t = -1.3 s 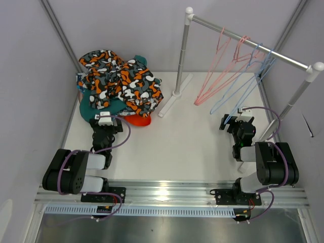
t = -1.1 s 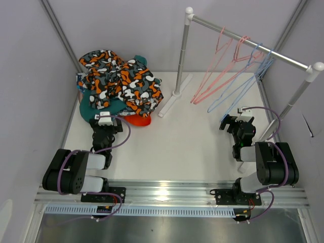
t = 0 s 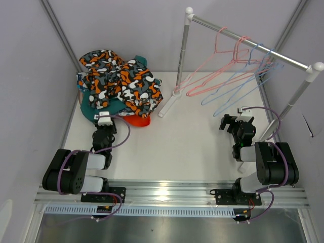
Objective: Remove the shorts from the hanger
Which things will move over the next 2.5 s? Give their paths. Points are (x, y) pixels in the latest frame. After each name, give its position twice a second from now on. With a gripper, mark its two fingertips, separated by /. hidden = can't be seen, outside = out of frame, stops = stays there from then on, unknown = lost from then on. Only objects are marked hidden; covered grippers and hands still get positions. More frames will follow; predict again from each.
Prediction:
teal shorts: (105, 99) (105, 99) (105, 99) (108, 102) (110, 105) (111, 106)
bright orange garment: (137, 118) (137, 118) (137, 118) (140, 117) (143, 115) (145, 114)
left gripper: (97, 121)/(113, 120) (91, 120)/(119, 119) (94, 118)/(122, 120) (106, 114)/(128, 122) (120, 111)/(134, 123) (127, 109)/(137, 124)

